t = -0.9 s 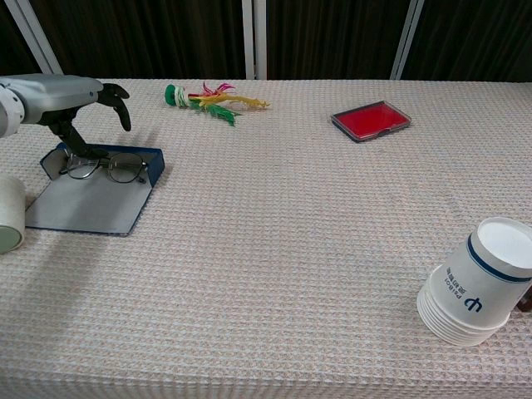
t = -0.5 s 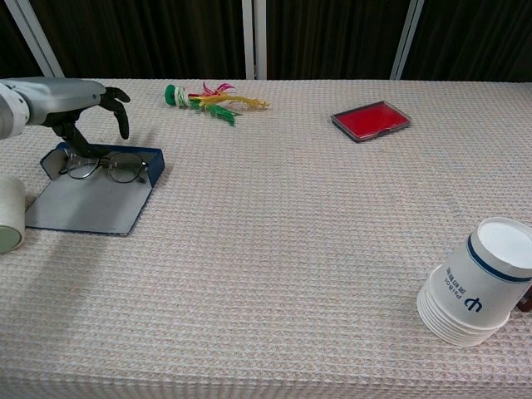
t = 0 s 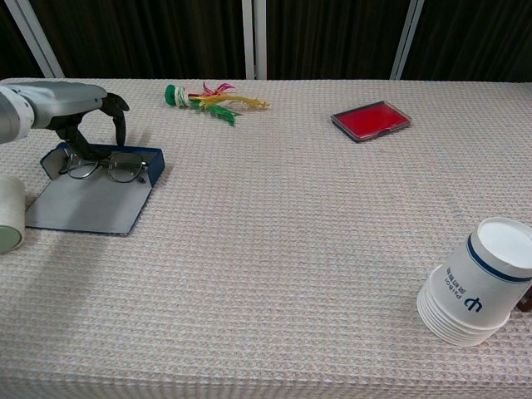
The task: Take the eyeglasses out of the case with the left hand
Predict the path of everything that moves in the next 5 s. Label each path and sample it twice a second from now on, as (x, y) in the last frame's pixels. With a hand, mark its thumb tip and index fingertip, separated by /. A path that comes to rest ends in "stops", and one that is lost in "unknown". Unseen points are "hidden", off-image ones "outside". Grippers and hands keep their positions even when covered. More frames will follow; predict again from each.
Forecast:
blue eyeglass case: (96, 189) (102, 178) (142, 155) (163, 148) stops
wire-frame eyeglasses: (105, 167) (112, 155) (137, 166) (148, 169) (150, 168) (150, 168) (149, 168) (148, 165) (176, 197) (227, 231) (239, 249)
left robot hand: (110, 153)/(121, 145) (116, 142)/(124, 136) (148, 120)/(156, 111) (159, 115)/(170, 87) (149, 142)/(161, 112) (143, 166)/(153, 150) (149, 166)/(153, 159) (145, 163)/(146, 160) (169, 190)/(171, 186) (214, 215)/(239, 187) (80, 135)/(104, 94)

